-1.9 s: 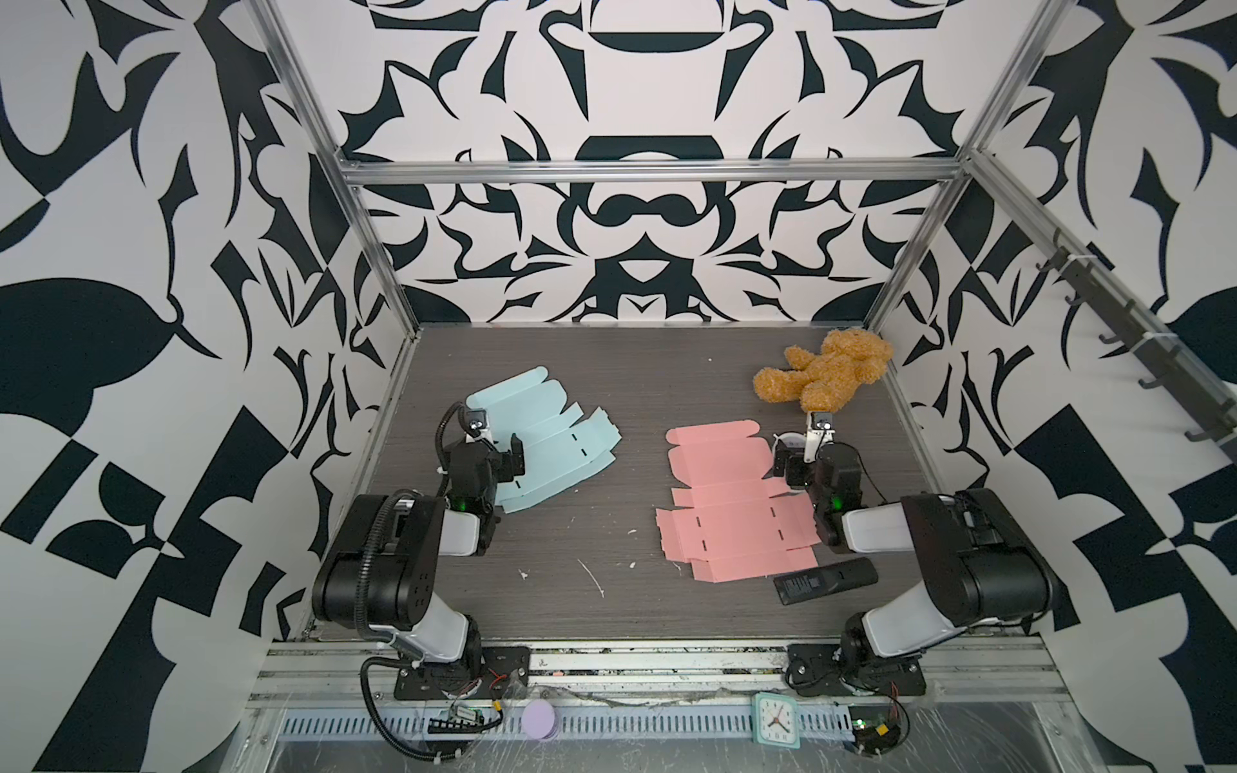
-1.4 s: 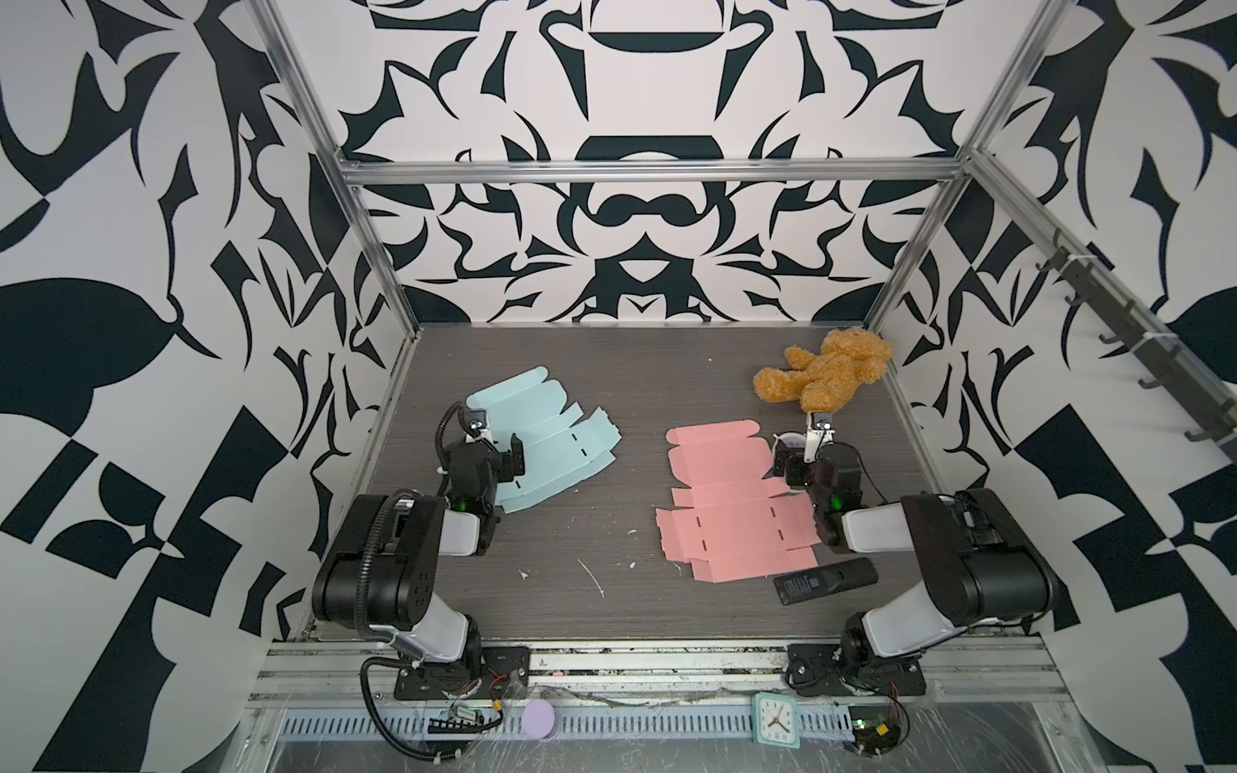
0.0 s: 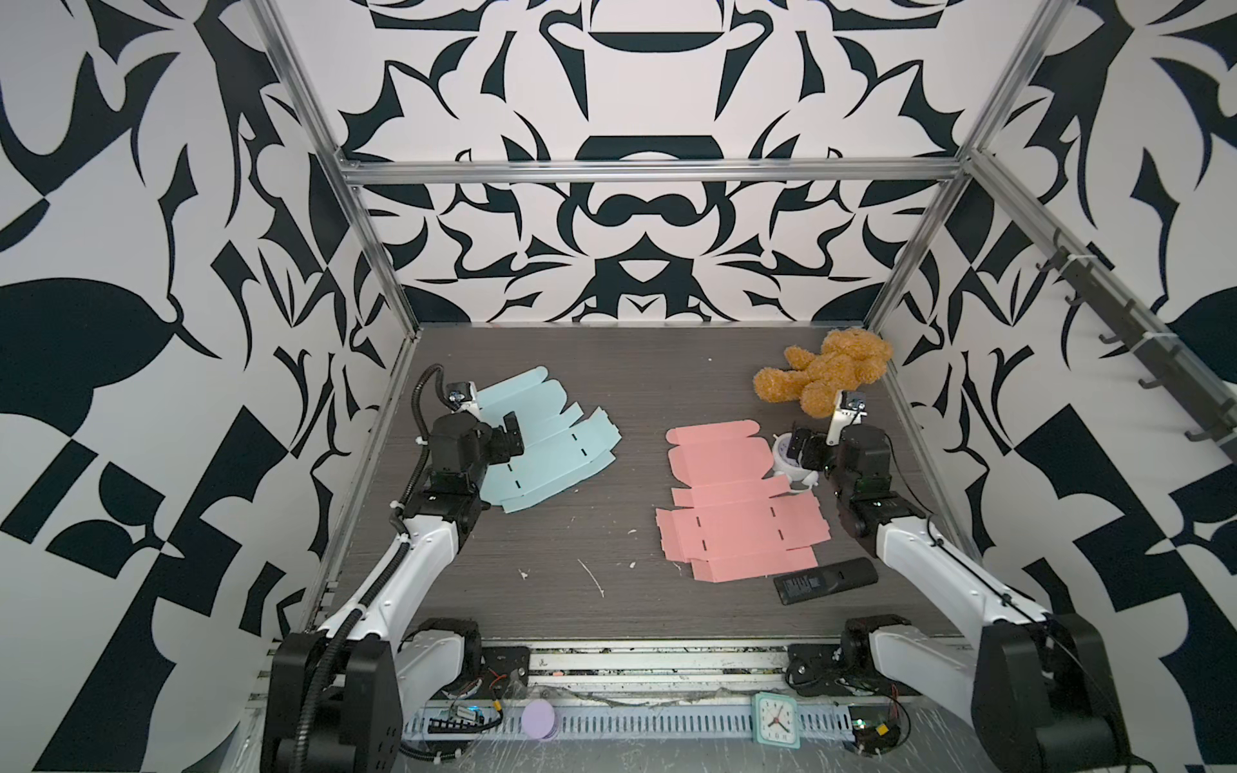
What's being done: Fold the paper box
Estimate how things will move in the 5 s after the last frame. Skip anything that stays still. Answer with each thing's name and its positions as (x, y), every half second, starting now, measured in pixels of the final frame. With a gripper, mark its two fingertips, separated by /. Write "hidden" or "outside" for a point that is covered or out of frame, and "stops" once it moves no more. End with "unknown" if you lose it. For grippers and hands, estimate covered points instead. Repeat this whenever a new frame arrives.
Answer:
robot's left gripper: (463, 423)/(514, 415) (521, 467)/(564, 454) (531, 491)/(574, 476) (530, 487)/(572, 475) (535, 496)/(576, 483) (547, 508)/(589, 496) (494, 470)/(536, 449) (460, 493)/(495, 465) (471, 500)/(492, 480) (481, 494)/(486, 488) (494, 498)/(495, 497)
robot's right gripper: (796, 422)/(847, 431) (711, 454)/(758, 449) (650, 493)/(692, 480) (628, 503)/(668, 494) (618, 506)/(658, 498) (610, 503)/(648, 497) (610, 495)/(648, 486) (612, 499)/(649, 487) (614, 497)/(651, 483) (619, 497)/(657, 482) (631, 486)/(665, 485)

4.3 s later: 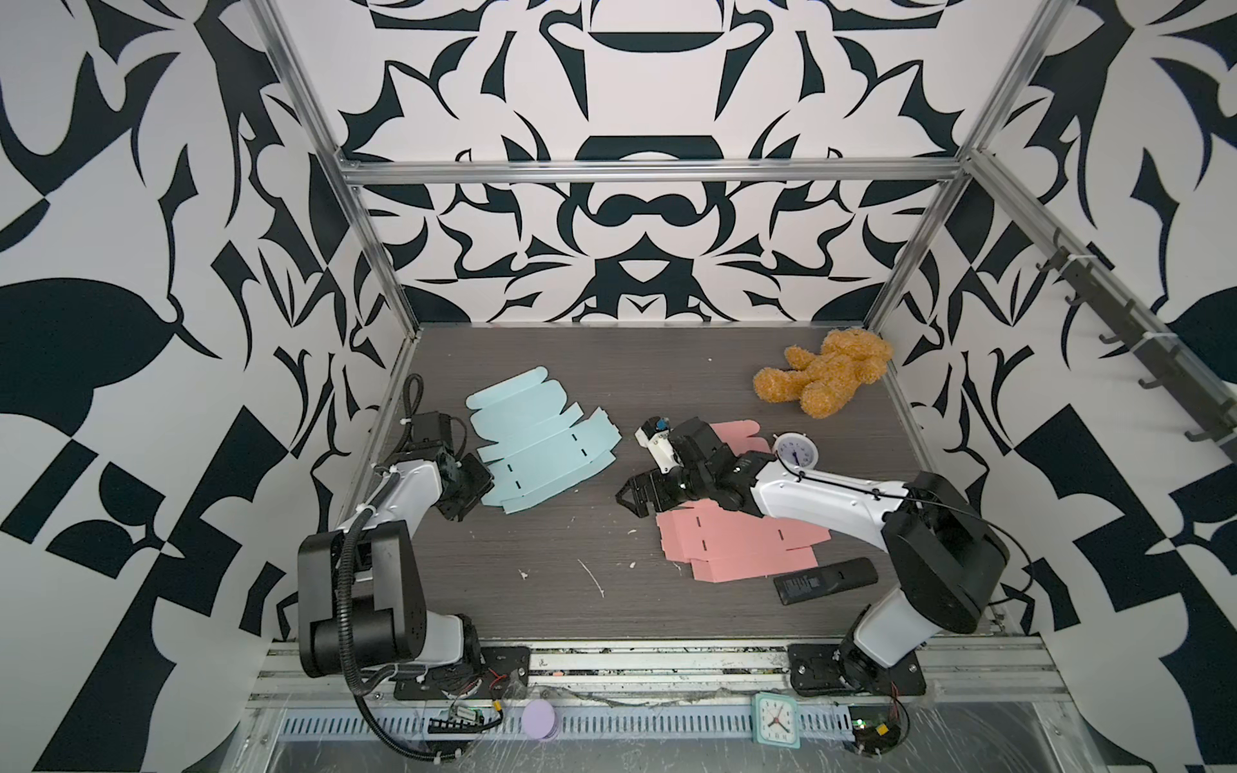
light blue paper box blank: (539, 441) (536, 442) (545, 446) (563, 452) (567, 455) stops
robot's left gripper: (476, 499)/(489, 486) (488, 490)/(489, 489) (508, 501)/(509, 499) (527, 506)/(528, 505) (534, 514)/(536, 511) (527, 527)/(543, 510) (523, 524)/(547, 507) (523, 520)/(548, 508) (526, 511)/(550, 500) (529, 501)/(553, 491) (532, 499)/(556, 490)
robot's right gripper: (618, 498)/(655, 484) (626, 494)/(662, 484) (622, 486)/(655, 489) (605, 471)/(631, 478) (609, 472)/(624, 477) (615, 469)/(625, 473) (623, 462)/(632, 464) (622, 449)/(628, 450) (626, 445)/(630, 445) (619, 434)/(629, 432) (622, 429)/(653, 424)

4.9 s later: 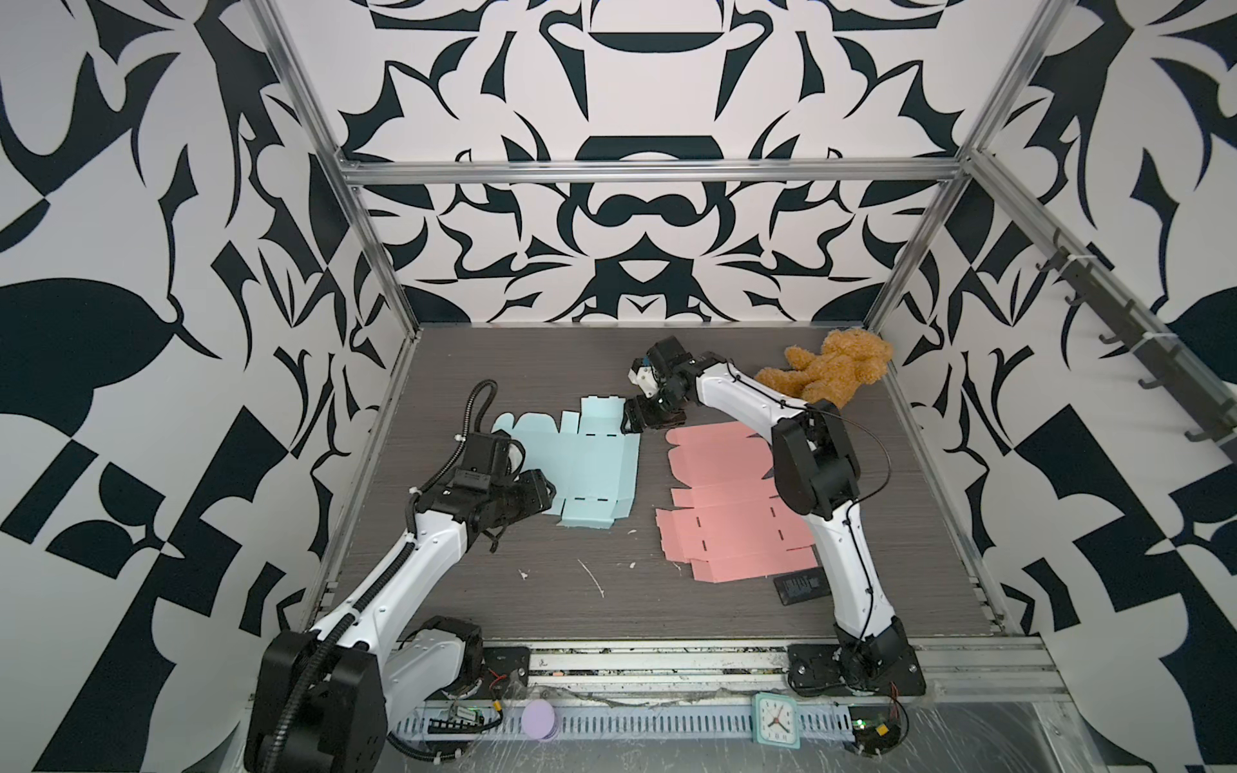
light blue paper box blank: (566, 462) (566, 462) (566, 462) (566, 462) (566, 462) (566, 462) (569, 469) (576, 486) (580, 504) stops
robot's left gripper: (531, 500)/(555, 491) (541, 488)/(565, 480) (544, 481)/(567, 473) (547, 477)/(570, 469) (546, 477)/(569, 469) (546, 477)/(569, 469) (545, 477)/(568, 470) (542, 483)/(566, 475) stops
robot's right gripper: (621, 430)/(650, 426) (626, 423)/(664, 416) (621, 438)/(660, 433) (624, 454)/(659, 454) (626, 466)/(651, 468) (623, 469)/(638, 471) (625, 469)/(630, 470) (635, 476)/(638, 476) stops

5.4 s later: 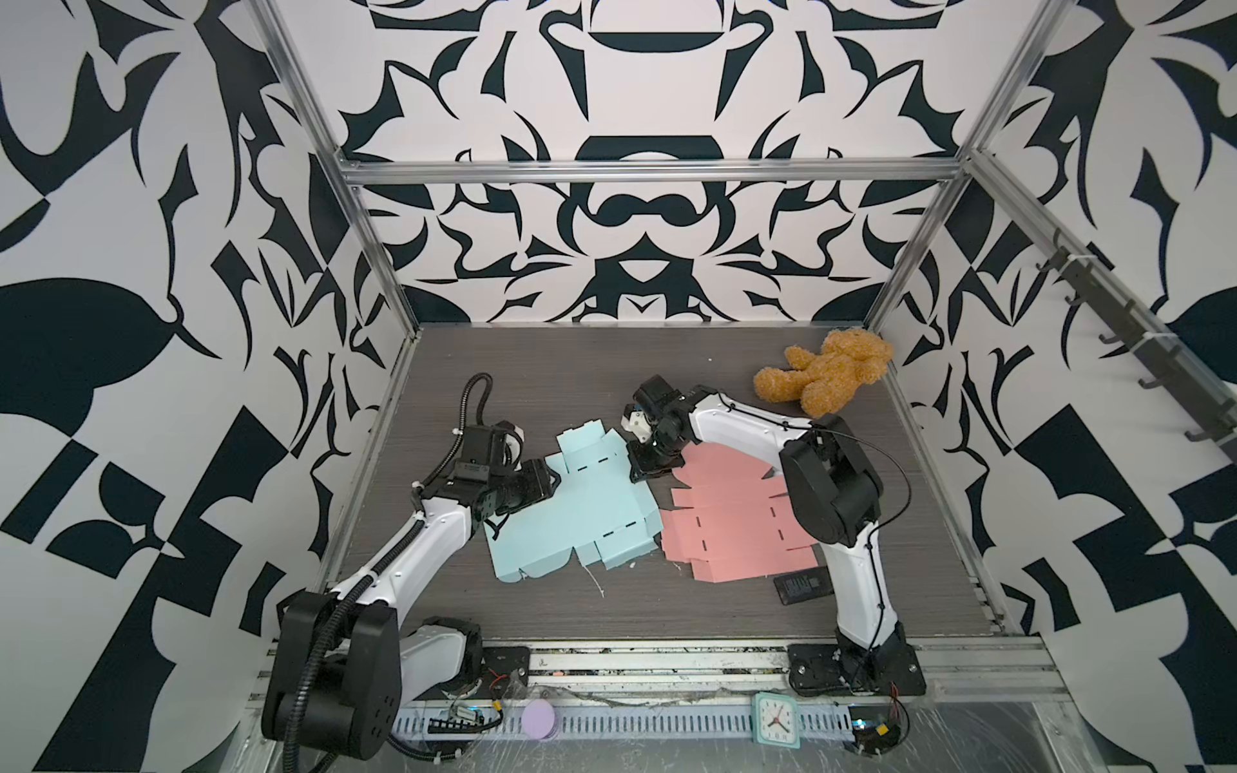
light blue paper box blank: (576, 508) (570, 519) (573, 517) (575, 519) (577, 520) (580, 517) (585, 520) (590, 526) (594, 532) stops
robot's left gripper: (539, 487)/(558, 478) (530, 468)/(534, 465) (525, 459)/(529, 456) (535, 461)/(539, 458) (540, 470)/(542, 468) (547, 471)/(549, 469) (561, 487)/(563, 486) (562, 482)/(564, 481) (559, 439)/(561, 438) (562, 440)/(565, 439) (569, 450)/(572, 449)

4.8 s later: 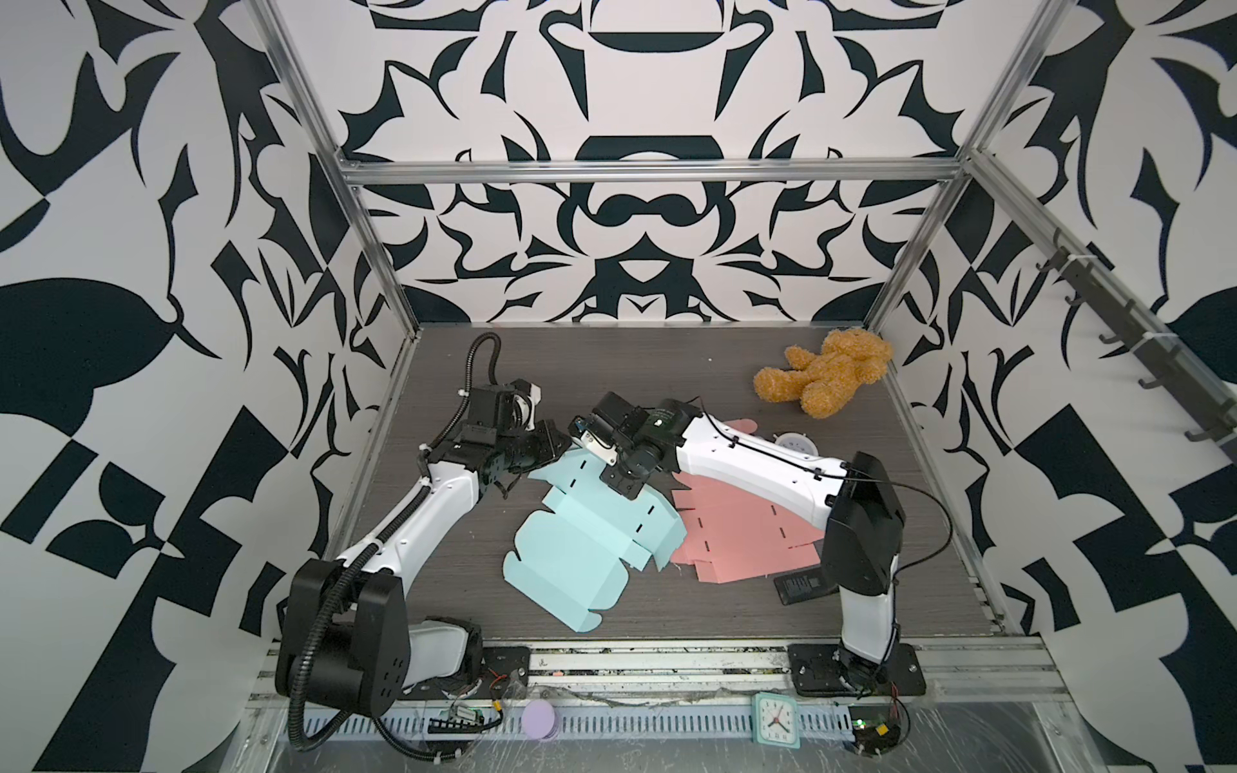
light blue paper box blank: (595, 533) (595, 535) (600, 542) (600, 534) (598, 531) (605, 538) (607, 529) (609, 518) (608, 507) (607, 493) (610, 496)
robot's left gripper: (568, 443)/(571, 441) (572, 463)/(575, 462) (552, 454)/(554, 453) (527, 457)/(531, 454) (531, 476)/(536, 471) (535, 487)/(541, 482) (536, 498)/(544, 491) (530, 496)/(542, 487) (529, 490)/(542, 480) (531, 485)/(543, 474) (540, 498)/(553, 488)
robot's right gripper: (621, 474)/(622, 472) (619, 473)/(620, 471) (619, 471)/(620, 469) (615, 464)/(615, 462) (598, 460)/(598, 459) (589, 467)/(589, 465) (579, 461)/(579, 460) (581, 457)/(581, 456) (586, 446)/(585, 445) stops

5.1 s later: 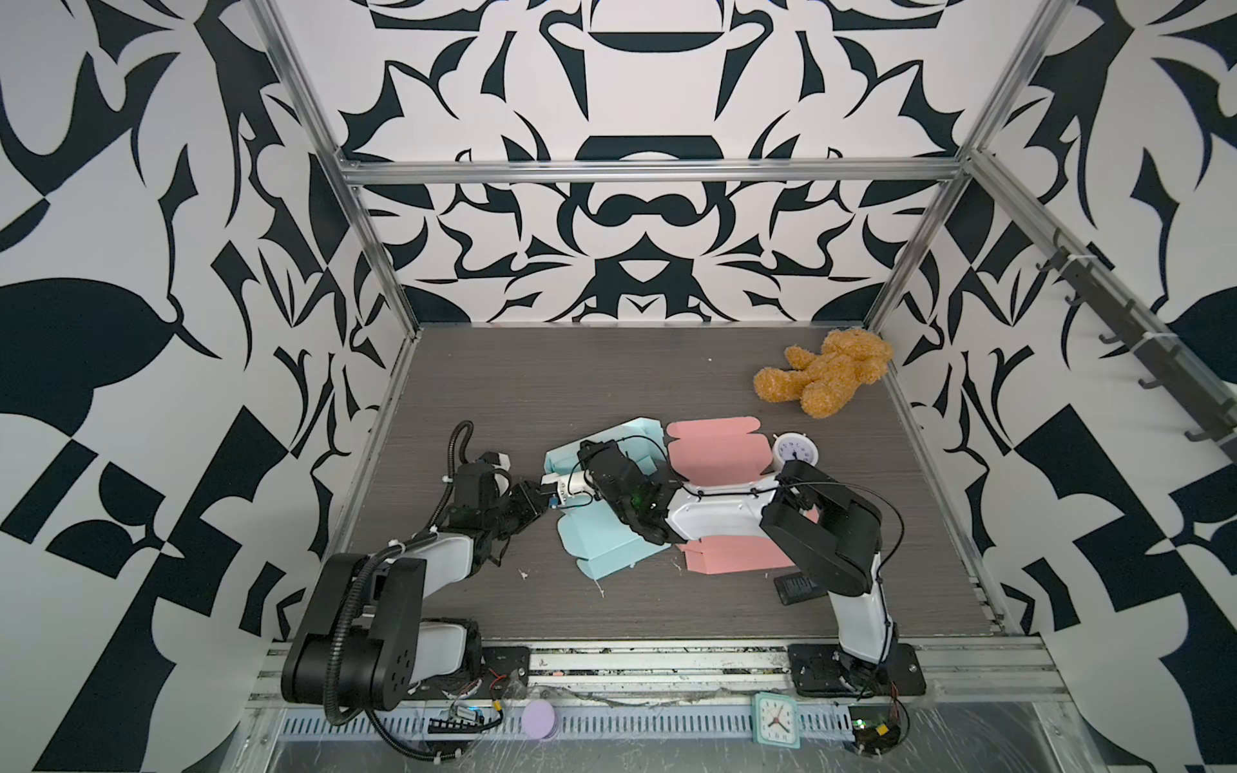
robot's left gripper: (540, 502)/(553, 492) (535, 502)/(550, 491) (535, 497)/(552, 487) (535, 499)/(555, 486) (548, 516)/(572, 506) (539, 497)/(562, 489) (516, 491)/(531, 482) (539, 481)/(554, 471) (552, 491)/(568, 484) (552, 494)/(570, 488) (551, 508)/(570, 500)

